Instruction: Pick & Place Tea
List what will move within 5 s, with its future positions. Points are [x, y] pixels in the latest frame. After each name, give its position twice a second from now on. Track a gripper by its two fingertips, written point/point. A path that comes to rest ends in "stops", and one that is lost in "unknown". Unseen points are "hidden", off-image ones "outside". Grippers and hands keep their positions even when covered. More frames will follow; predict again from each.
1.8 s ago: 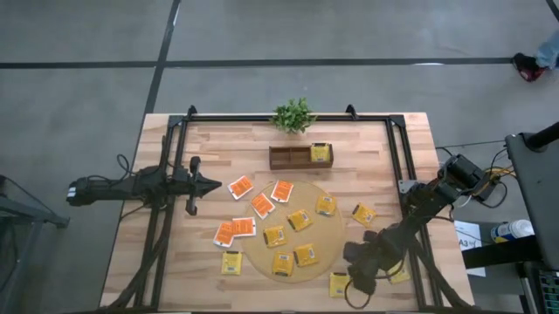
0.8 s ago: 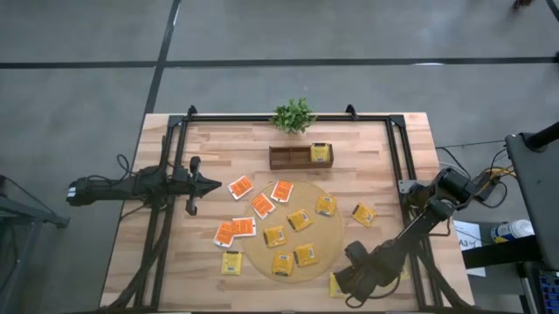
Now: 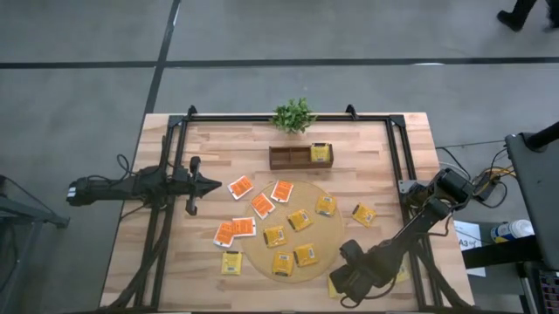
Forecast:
robot's right gripper: [346, 273]/[352, 269] [342, 273]/[351, 267] [344, 273]/[355, 265] [346, 273]/[356, 267] [352, 269]/[354, 267] [353, 268]/[353, 268] [345, 270]/[345, 269] [340, 276]/[341, 275] [342, 286]/[344, 274] [349, 286]/[346, 273] [345, 289]/[343, 276]

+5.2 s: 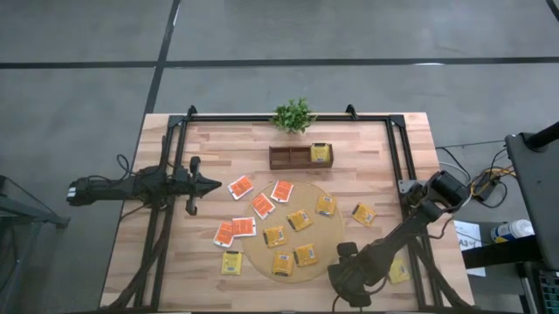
robot's right gripper: [346, 285]/[343, 273] [345, 279]/[343, 270] [344, 273]/[344, 273] [343, 253]/[343, 253] [332, 213]/[332, 213] [327, 171]/[327, 171] [328, 143]/[328, 143] [325, 143]/[325, 143] [319, 144]/[319, 144] [323, 144]/[323, 144] [324, 146]/[324, 146]

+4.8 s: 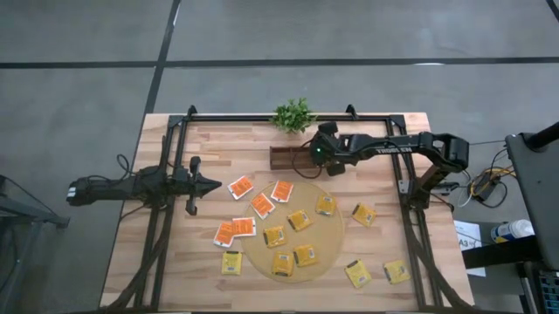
robot's right gripper: [324, 146]/[324, 146] [323, 149]/[323, 148] [323, 149]/[323, 143] [329, 148]/[330, 140] [343, 200]/[342, 192] [353, 231]/[352, 223] [354, 255]/[357, 245] [350, 277]/[359, 265] [349, 273]/[360, 264] stops

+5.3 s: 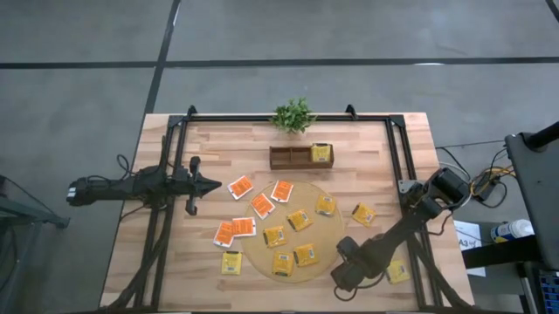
yellow tea bag: hidden hidden hidden hidden [332, 175] [327, 154] hidden hidden hidden hidden hidden
robot's right gripper: [348, 270]/[358, 263] [351, 267]/[354, 265] [347, 254]/[347, 254] [330, 210]/[330, 210] [330, 154]/[330, 154] [324, 140]/[324, 139] [322, 139]/[322, 139] [326, 139]/[327, 139] [323, 145]/[324, 145] stops

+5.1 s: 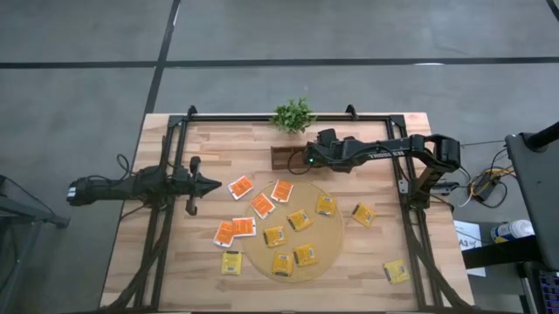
robot's right gripper: [322, 143]/[326, 142] [319, 143]/[328, 141] [318, 140]/[325, 136] [314, 140]/[314, 139] [322, 155]/[322, 155] [321, 159]/[321, 159] [320, 157]/[320, 157] [322, 153]/[322, 153] [323, 152]/[323, 152] [326, 145]/[326, 145] [349, 169]/[349, 169]

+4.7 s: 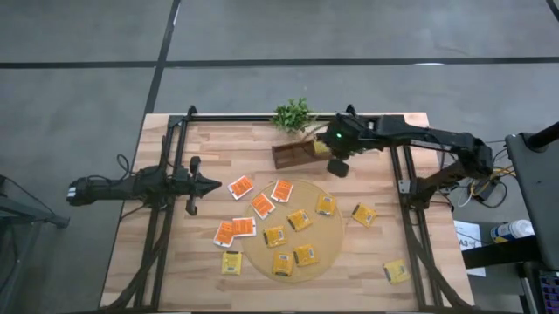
robot's right gripper: [331, 150]/[331, 150] [359, 184]/[359, 184] [374, 215]/[374, 215] [376, 250]/[374, 246] [390, 262]/[379, 249] [393, 271]/[382, 258] [399, 279]/[387, 266] [393, 276]/[383, 263] [390, 273]/[383, 260] [384, 266]/[383, 264] [362, 245]/[362, 245]

